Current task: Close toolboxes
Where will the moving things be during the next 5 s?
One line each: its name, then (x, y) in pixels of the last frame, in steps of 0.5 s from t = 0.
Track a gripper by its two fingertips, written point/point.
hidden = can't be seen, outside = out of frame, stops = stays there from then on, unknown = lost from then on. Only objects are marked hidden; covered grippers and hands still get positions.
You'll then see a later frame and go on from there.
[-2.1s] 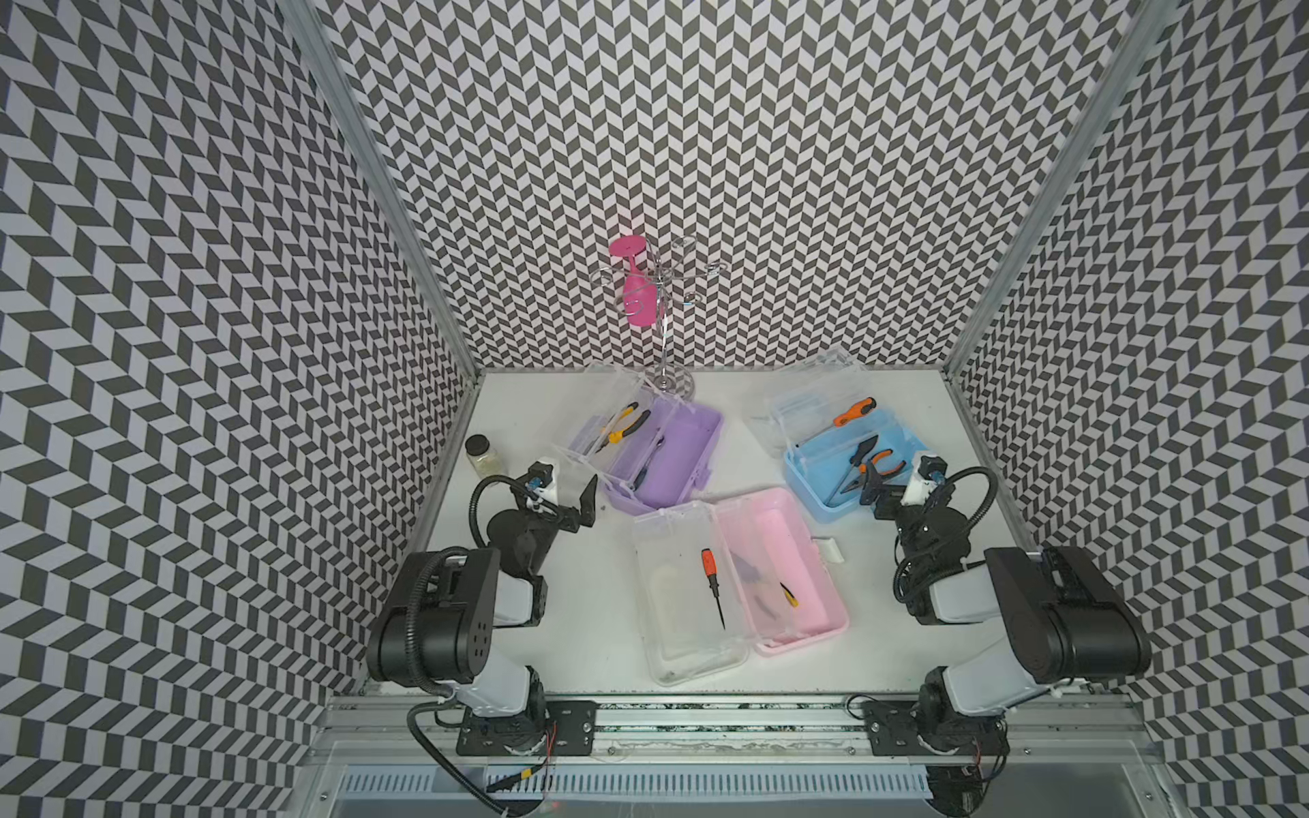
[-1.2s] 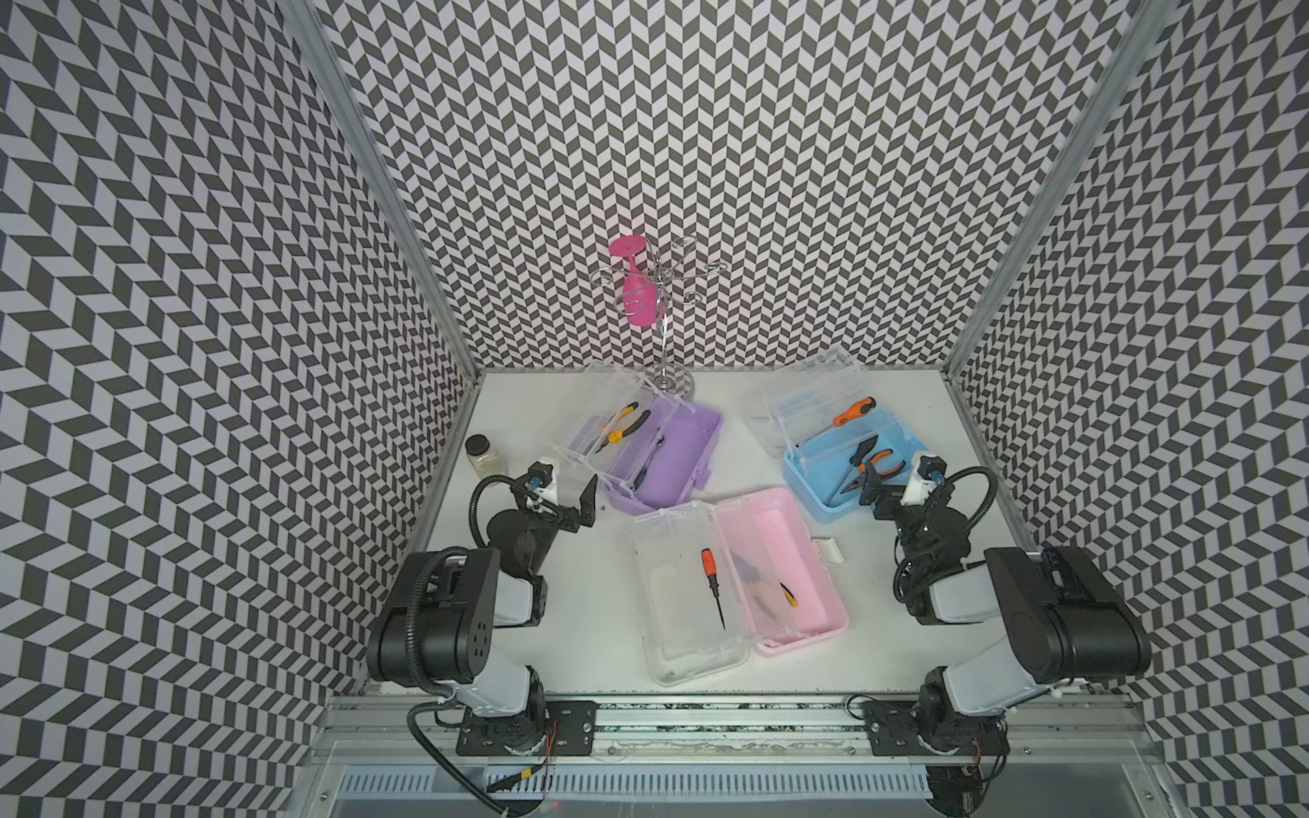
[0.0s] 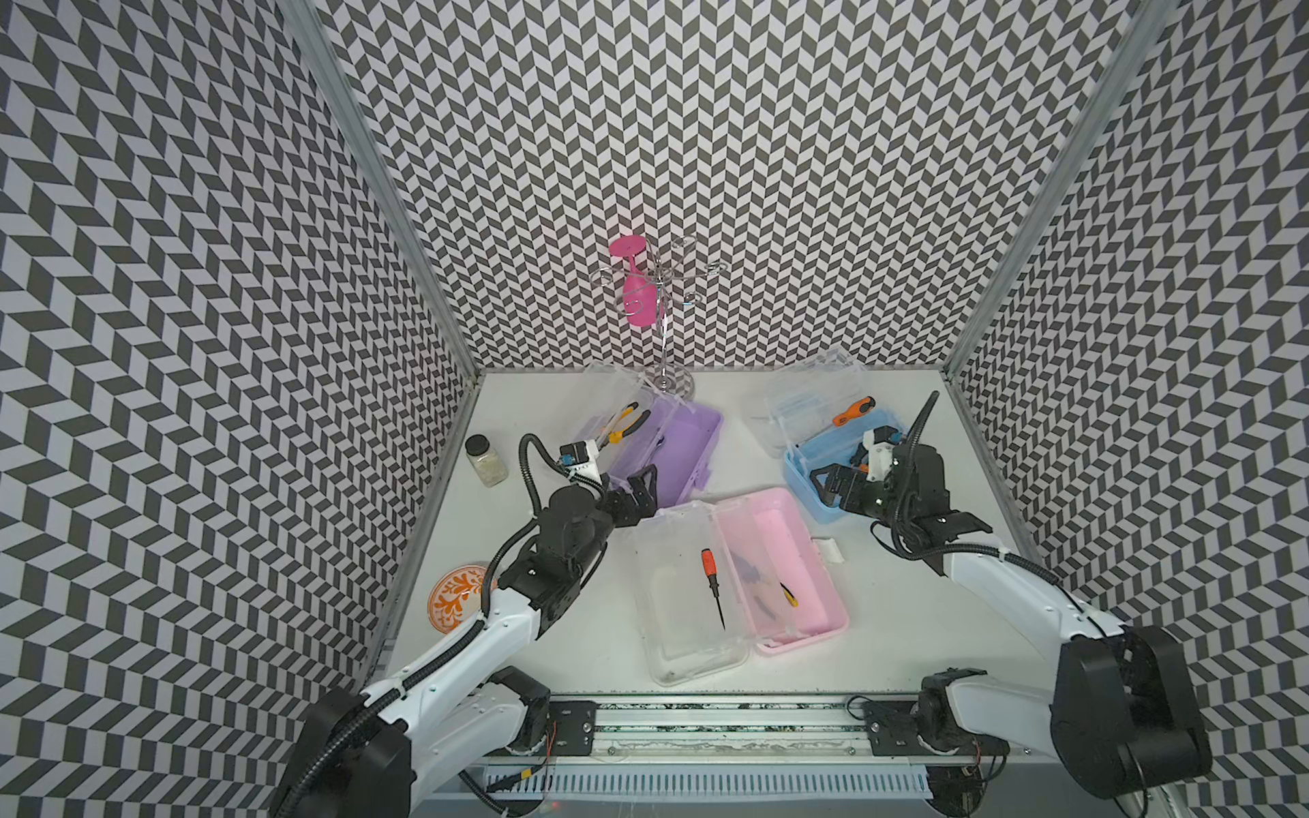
robot's left gripper: (606, 474)/(651, 466) (660, 517)/(705, 516) (694, 530)/(741, 533) (659, 528)/(710, 527) (676, 542)/(725, 542) (657, 536)/(707, 535) (649, 552)/(698, 549) (651, 553)/(698, 550) (656, 556)/(700, 554) (675, 544)/(719, 544) (634, 549)/(685, 546)
robot's right gripper: (812, 474)/(850, 485) (783, 526)/(819, 530) (782, 543)/(815, 545) (782, 545)/(817, 546) (780, 548)/(815, 546) (777, 549)/(813, 546) stops

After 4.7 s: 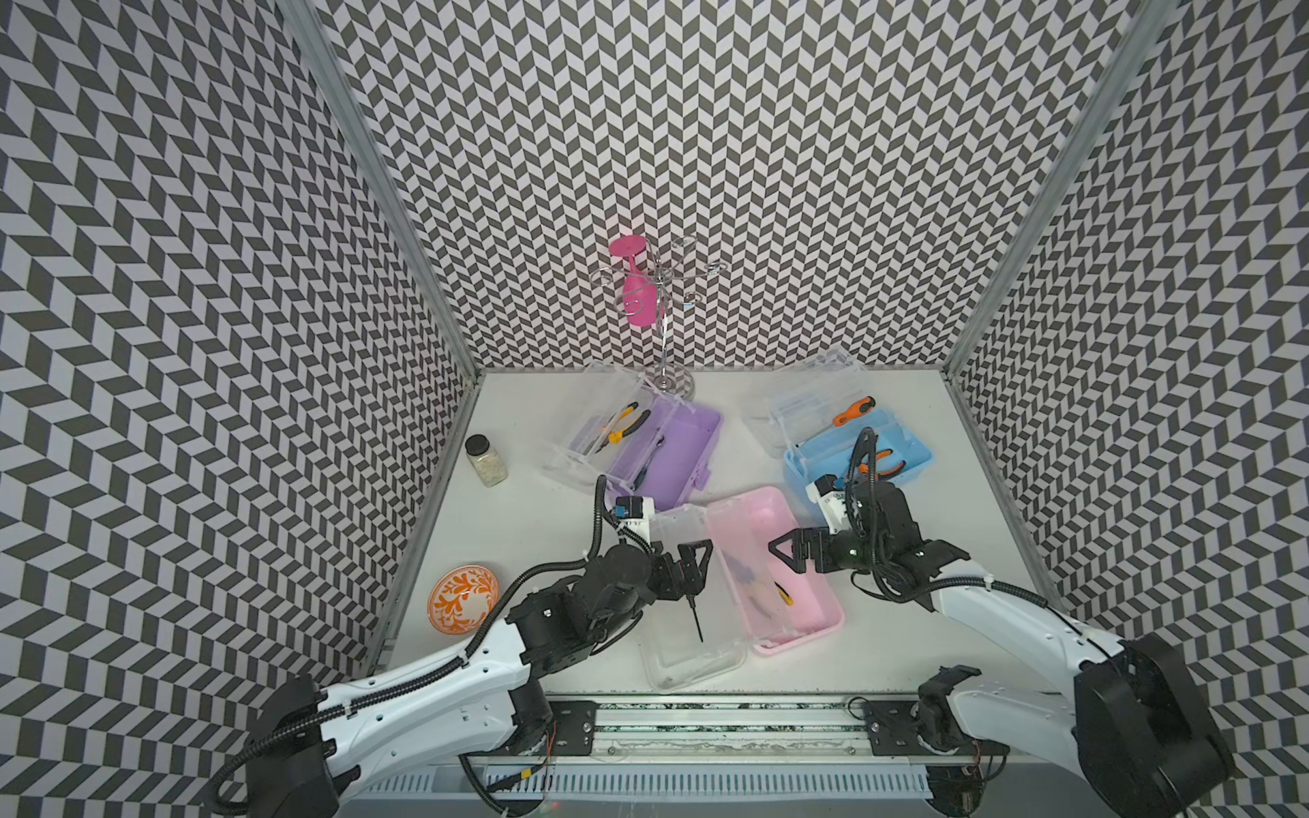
pink toolbox with clear lid: (734, 581) (733, 581) (732, 581) (730, 579) (728, 575) (735, 571) (739, 568) (741, 567) (746, 565) (754, 561) (760, 556)
robot's left gripper: (663, 544)/(710, 543) (630, 567)/(682, 565) (644, 571)/(694, 569) (649, 541)/(697, 539) (660, 515)/(708, 517) (674, 499)/(722, 504) (680, 491)/(728, 498) (669, 446)/(720, 453) (643, 459)/(695, 464) (619, 500)/(669, 499) (592, 543)/(643, 535)
robot's right gripper: (769, 547)/(804, 543) (768, 547)/(803, 544) (768, 546)/(802, 542) (767, 544)/(801, 541) (765, 540)/(800, 538) (768, 534)/(801, 533) (771, 524)/(799, 523) (768, 517)/(795, 516) (766, 511)/(792, 510) (767, 514)/(786, 515) (774, 516)/(783, 517)

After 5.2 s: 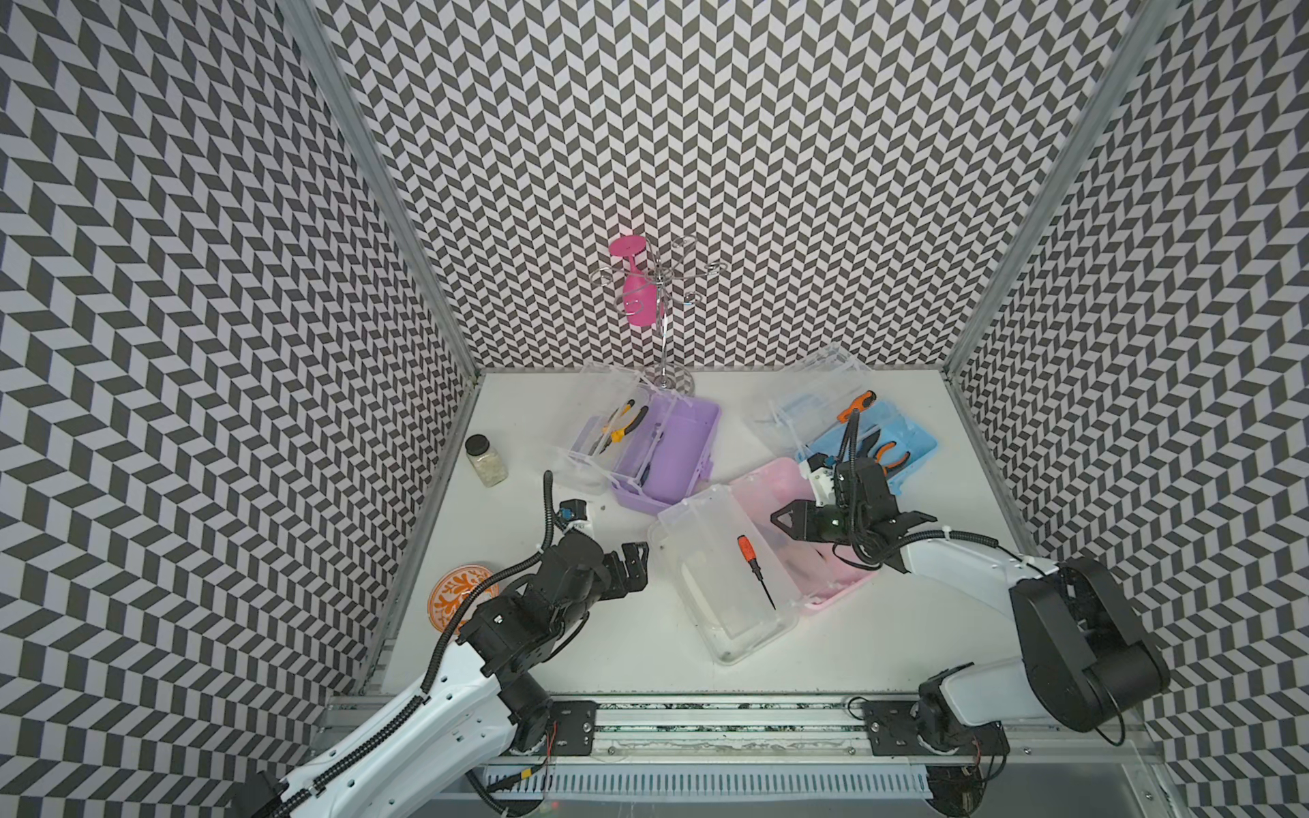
robot's left gripper: (595, 554)/(645, 546) (613, 558)/(660, 550) (622, 571)/(666, 562) (630, 569)/(674, 562) (632, 558)/(677, 553) (632, 542)/(680, 540) (636, 512)/(686, 513) (640, 488)/(690, 491) (668, 478)/(715, 484) (688, 461)/(735, 466) (712, 445)/(760, 453)
robot's right gripper: (774, 517)/(787, 519) (788, 510)/(825, 510) (799, 516)/(847, 518) (791, 522)/(834, 525) (784, 528)/(824, 528) (784, 531)/(822, 531) (787, 526)/(819, 528) (787, 524)/(811, 528) (791, 525)/(810, 528) (793, 524)/(814, 528) (793, 531)/(825, 536)

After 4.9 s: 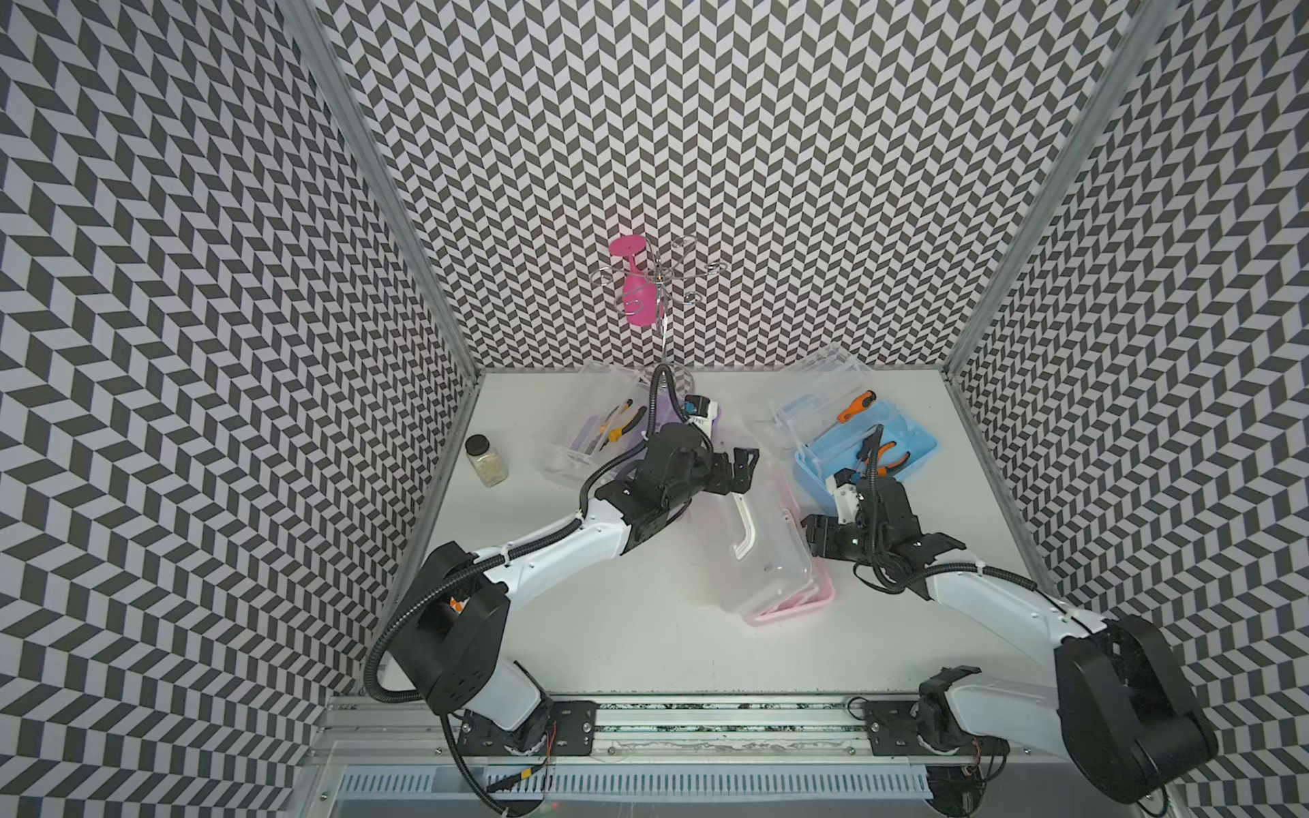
pink toolbox with clear lid: (767, 536) (779, 529) (785, 533) (777, 535) (734, 536) (720, 540) (722, 540) stops
robot's left gripper: (709, 446)/(756, 453) (714, 455)/(761, 464) (709, 461)/(756, 471) (710, 452)/(757, 464) (706, 457)/(753, 470) (718, 466)/(766, 484) (705, 470)/(754, 488) (695, 478)/(744, 494) stops
robot's right gripper: (791, 531)/(820, 536) (812, 528)/(849, 534) (835, 510)/(874, 519) (826, 526)/(864, 534) (780, 525)/(813, 528) (782, 539)/(813, 542) (775, 569)/(806, 566) (767, 570)/(798, 566) (767, 561)/(801, 558) (788, 546)/(825, 549) (783, 559)/(820, 559)

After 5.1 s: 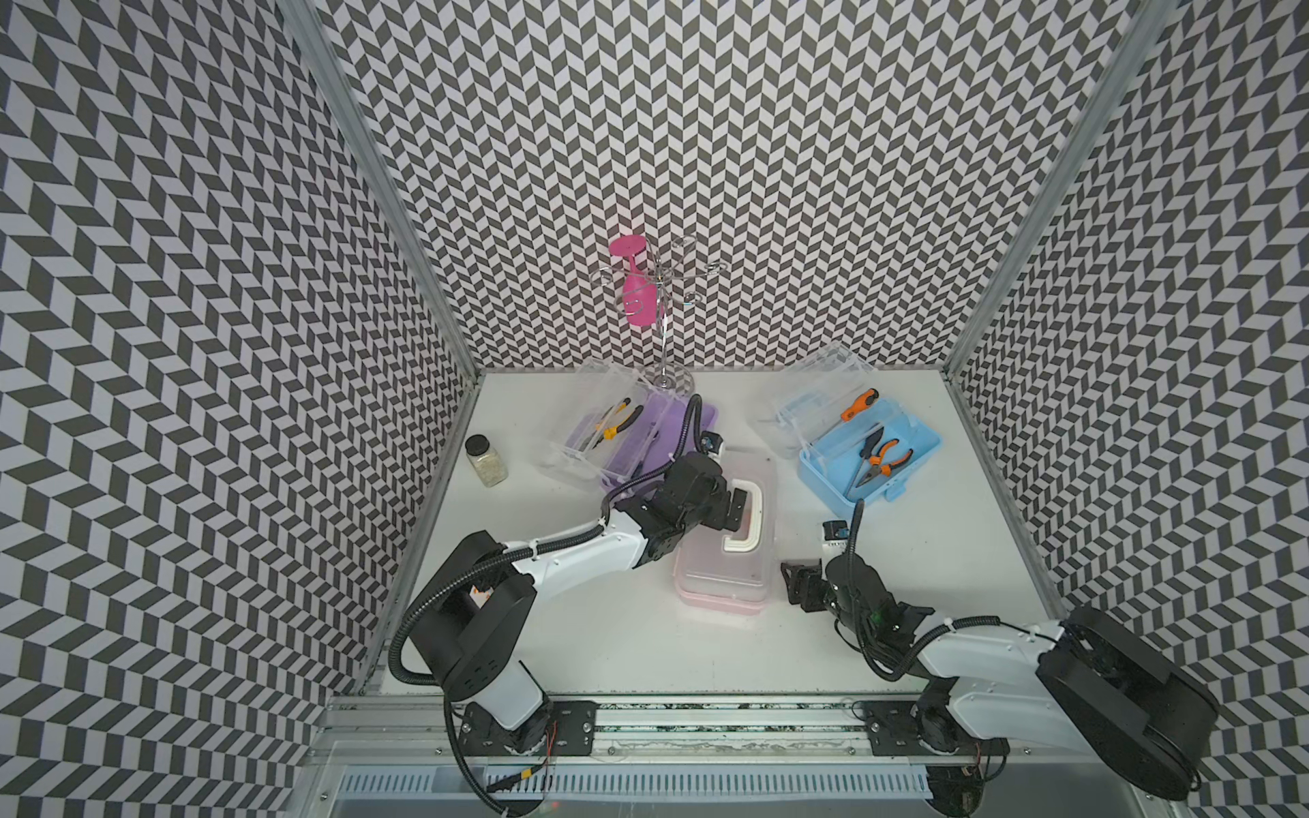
robot's left gripper: (693, 478)/(741, 493) (700, 459)/(750, 479) (715, 467)/(763, 489) (718, 468)/(766, 489) (716, 467)/(763, 491) (714, 467)/(761, 492) (715, 467)/(762, 492) (713, 465)/(760, 489) (710, 466)/(756, 489) (687, 453)/(737, 473) (675, 459)/(723, 476)
robot's right gripper: (782, 566)/(818, 564) (767, 563)/(800, 556) (766, 565)/(802, 557) (781, 550)/(821, 548) (770, 566)/(807, 557) (751, 557)/(799, 544) (769, 540)/(821, 539) (767, 536)/(819, 532) (768, 527)/(821, 524) (765, 525)/(813, 521) (761, 528)/(796, 530)

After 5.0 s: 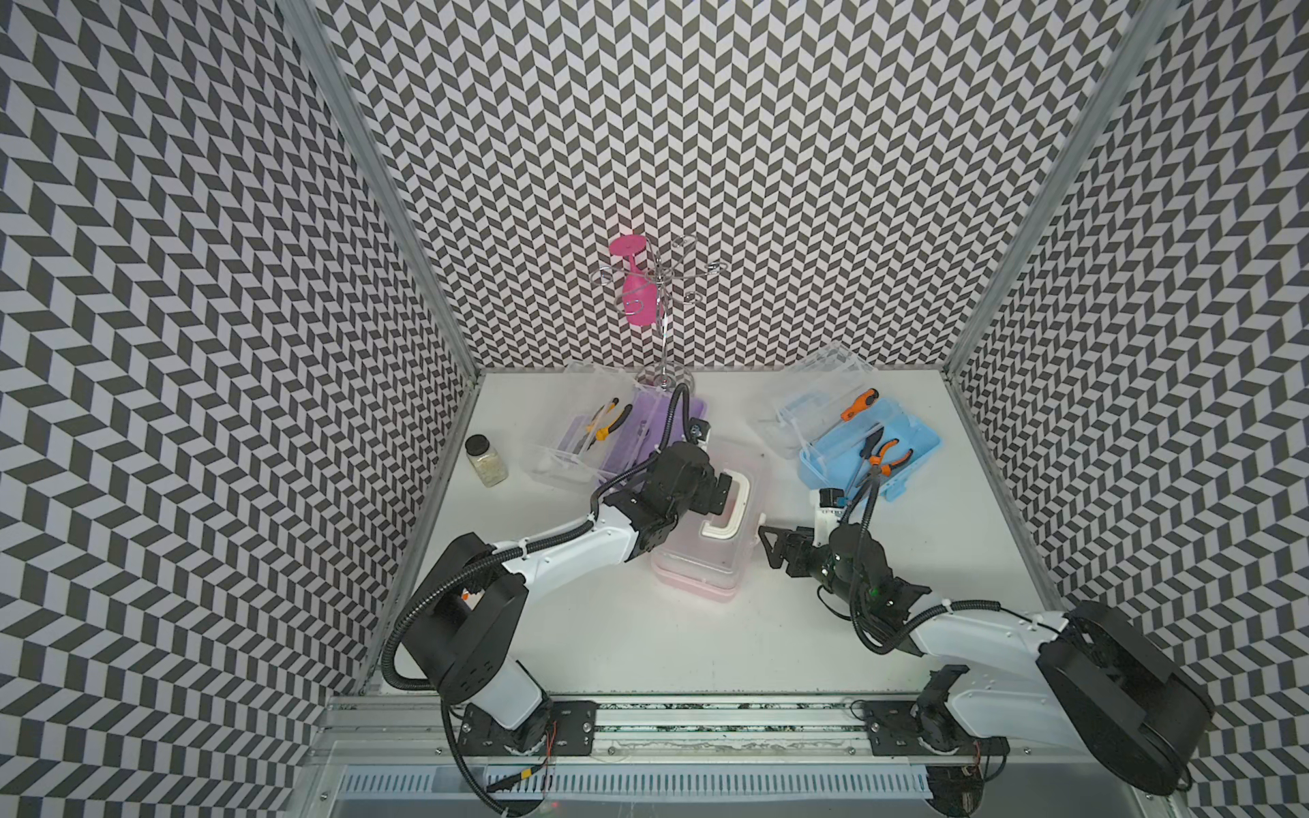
robot's left gripper: (675, 459)/(723, 476) (685, 474)/(733, 491) (687, 474)/(735, 490) (691, 474)/(738, 491) stops

